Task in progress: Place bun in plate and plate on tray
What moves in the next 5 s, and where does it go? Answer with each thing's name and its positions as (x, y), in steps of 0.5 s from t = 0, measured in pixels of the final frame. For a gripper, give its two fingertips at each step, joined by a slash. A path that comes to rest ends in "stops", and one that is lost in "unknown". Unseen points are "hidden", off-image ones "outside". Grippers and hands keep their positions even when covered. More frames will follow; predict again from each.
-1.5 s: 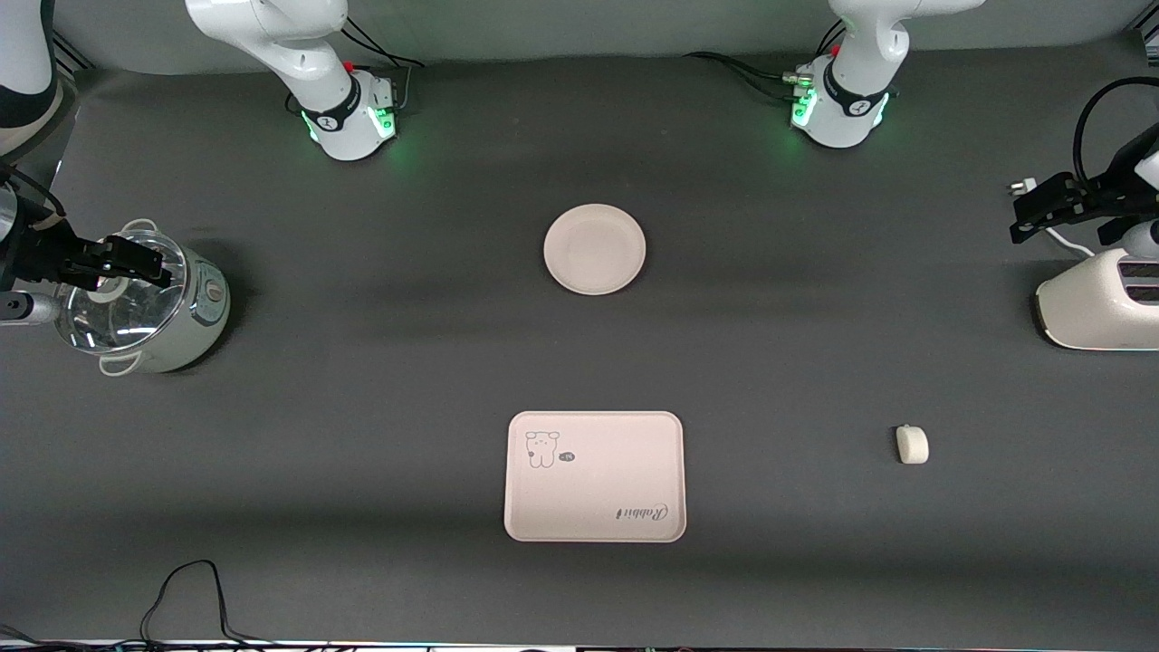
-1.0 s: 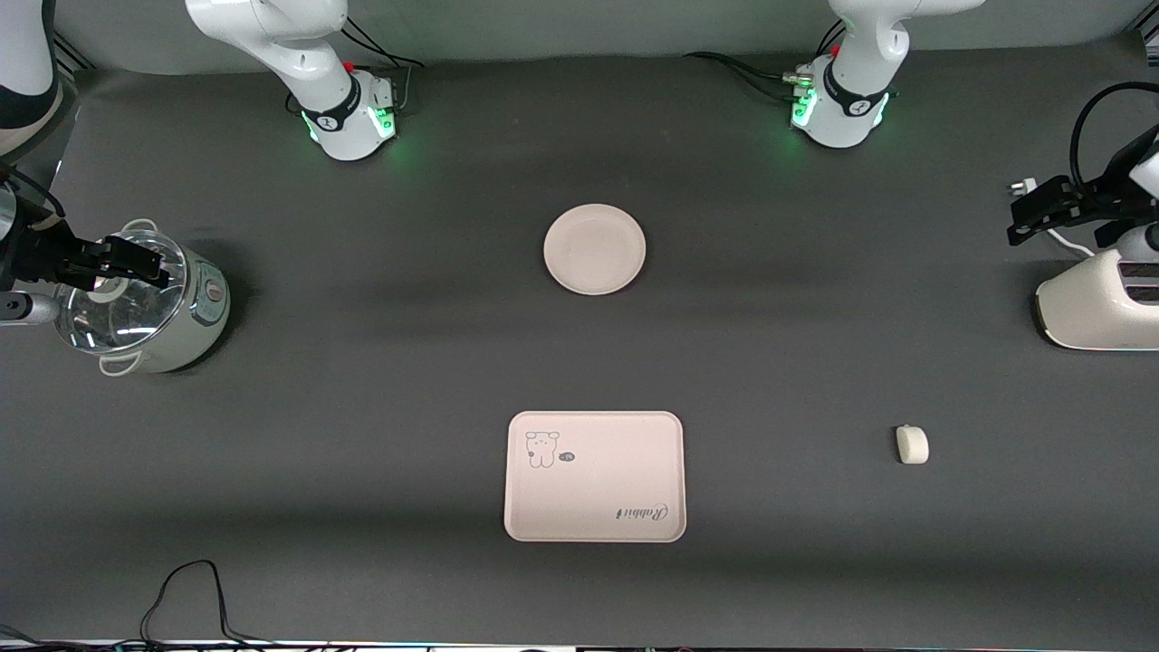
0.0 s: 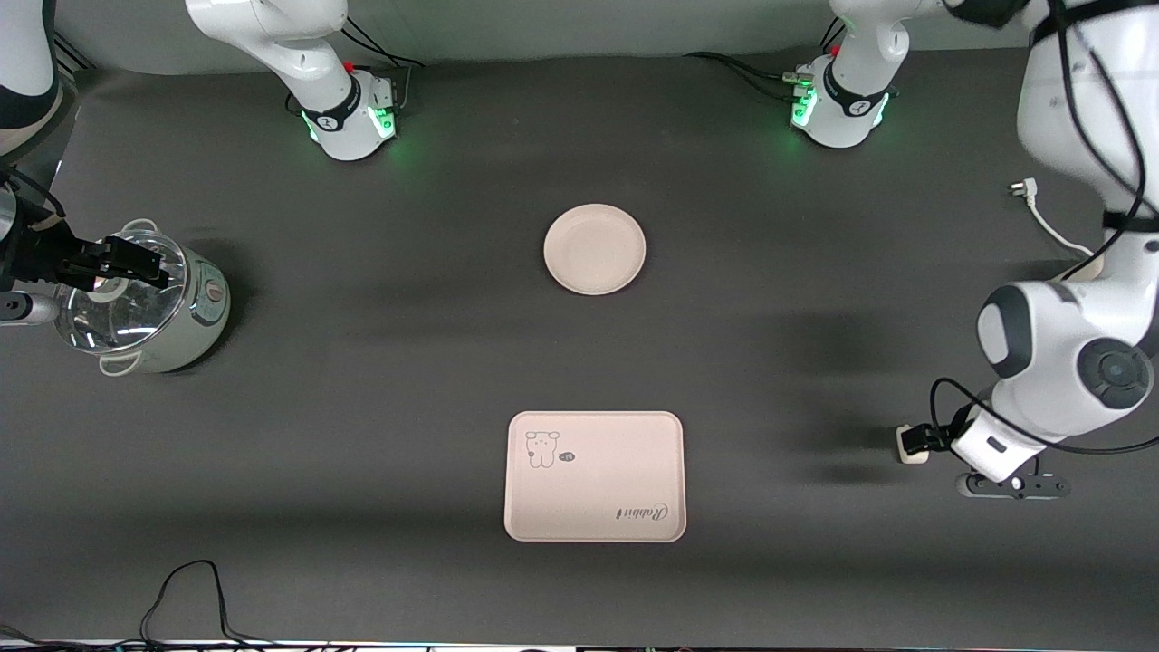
small white bun: (913, 444) (911, 442) (910, 441) (910, 429) hidden hidden hidden hidden hidden (585, 270) (585, 270)
robot's left gripper: (911, 447)/(968, 448) (898, 456)/(945, 453) (908, 454)/(923, 453) (914, 446)/(918, 446) (824, 385)/(829, 385) (641, 311)/(645, 311) (593, 278)/(598, 277) (575, 270)/(606, 266) (566, 275)/(610, 269) (596, 308)/(649, 305) (763, 364)/(829, 364)
robot's right gripper: (96, 284)/(163, 282) (96, 284)/(163, 282) (96, 284)/(163, 282) (96, 284)/(163, 282) (96, 284)/(164, 282) (96, 284)/(164, 282) (97, 284)/(164, 282) (97, 284)/(165, 282) (98, 284)/(165, 282) (103, 284)/(171, 281) (180, 279)/(246, 273)

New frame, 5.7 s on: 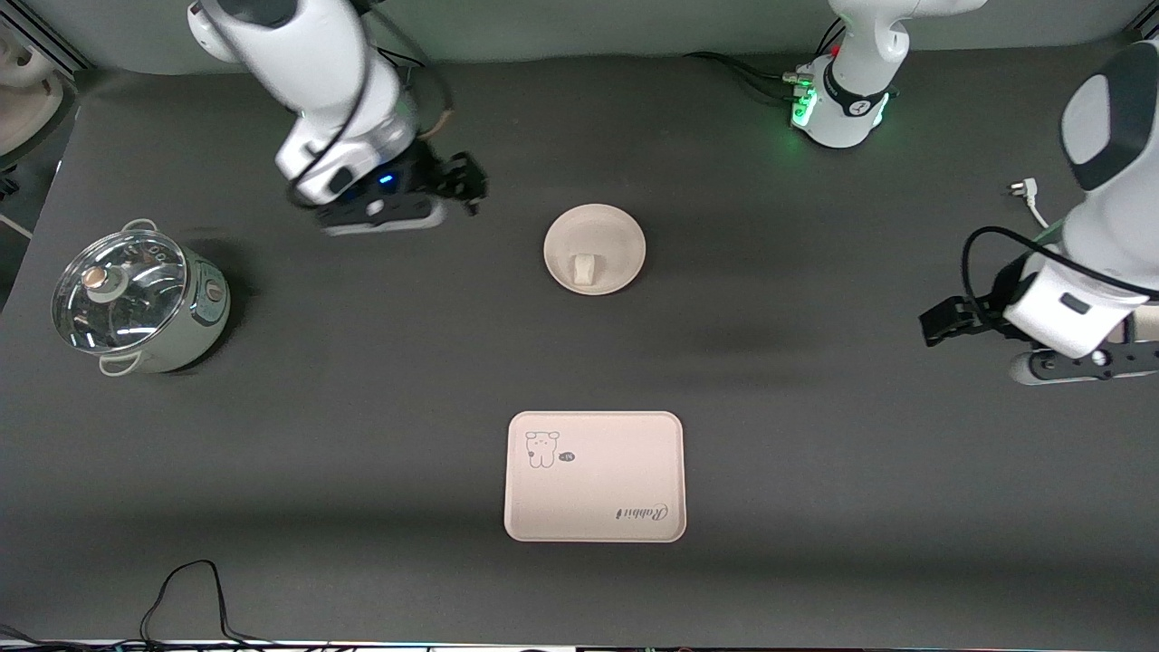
robot's left gripper: (929, 339)/(1001, 331) (970, 290)/(1049, 286) (959, 293)/(1037, 291) (946, 285)/(1023, 284) (934, 284)/(1011, 284) (912, 312)/(987, 314) (904, 325)/(976, 327) (905, 325)/(978, 327) stops
robot's right gripper: (404, 216)/(469, 211) (491, 167)/(552, 160) (482, 151)/(539, 141) (496, 195)/(547, 189) (514, 229)/(561, 224) (519, 255)/(562, 251) (525, 263)/(567, 258) (527, 261)/(568, 257) (540, 264)/(559, 261) (550, 263)/(553, 263) (554, 263)/(556, 263)

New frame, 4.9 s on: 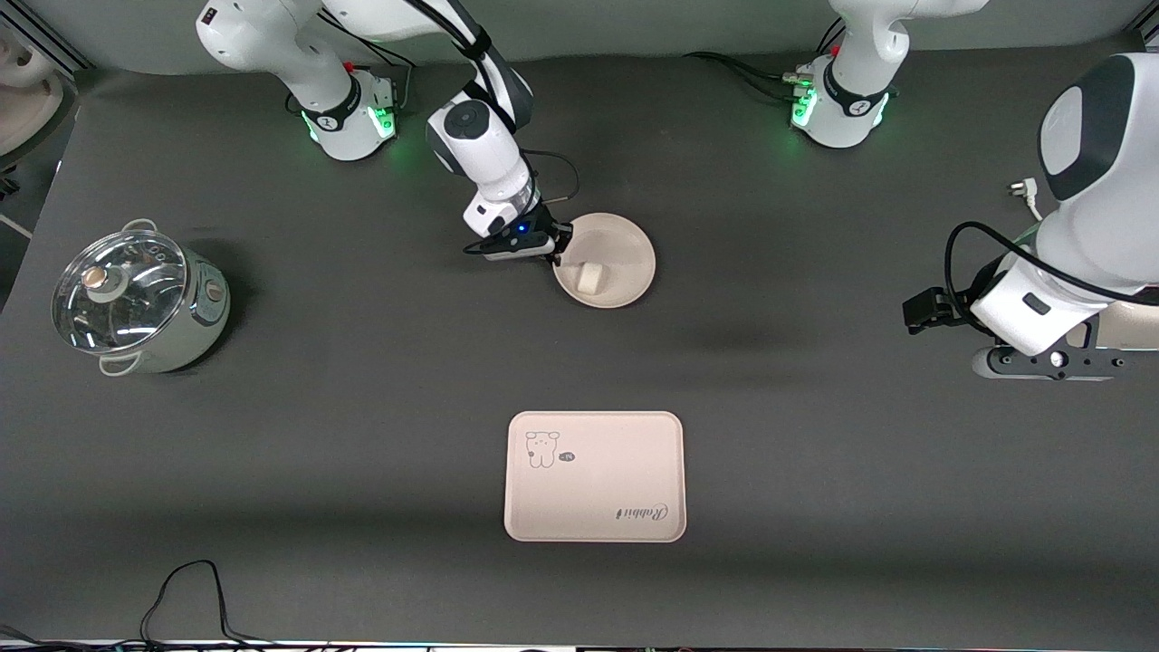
small white bun: (590, 279) (593, 311) (595, 343) (597, 376) (594, 420) (591, 465) (589, 500) stops
round cream plate: (603, 259) (608, 291) (613, 322) (617, 354) (615, 400) (612, 447) (610, 484) stops
robot's left gripper: (914, 327)/(987, 328) (913, 327)/(986, 327) (913, 326)/(985, 327) (911, 328)/(984, 329) (914, 330)/(987, 331) (914, 330)/(987, 331) (924, 325)/(999, 326) (935, 315)/(1011, 314) (962, 307)/(1039, 304) (965, 300)/(1044, 297) (971, 299)/(1052, 295)
robot's right gripper: (554, 263)/(556, 263) (547, 241)/(549, 240) (538, 258)/(541, 258) (556, 351)/(558, 350) (541, 435)/(544, 435) (552, 465)/(554, 466) (554, 474)/(556, 474) (545, 473)/(568, 478) (506, 431)/(556, 441) (366, 368)/(425, 375) (165, 295)/(228, 291)

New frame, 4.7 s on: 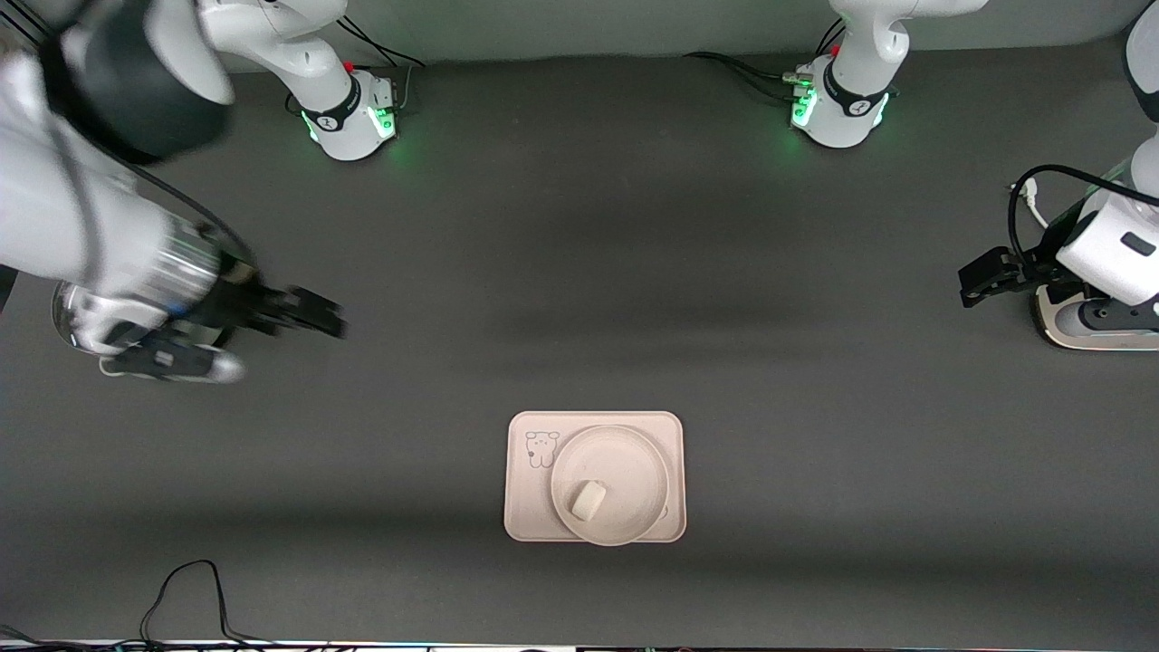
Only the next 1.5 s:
robot's right gripper: (280, 329)/(340, 332) (131, 291)/(196, 285) (105, 288)/(174, 285) (84, 287)/(152, 287)

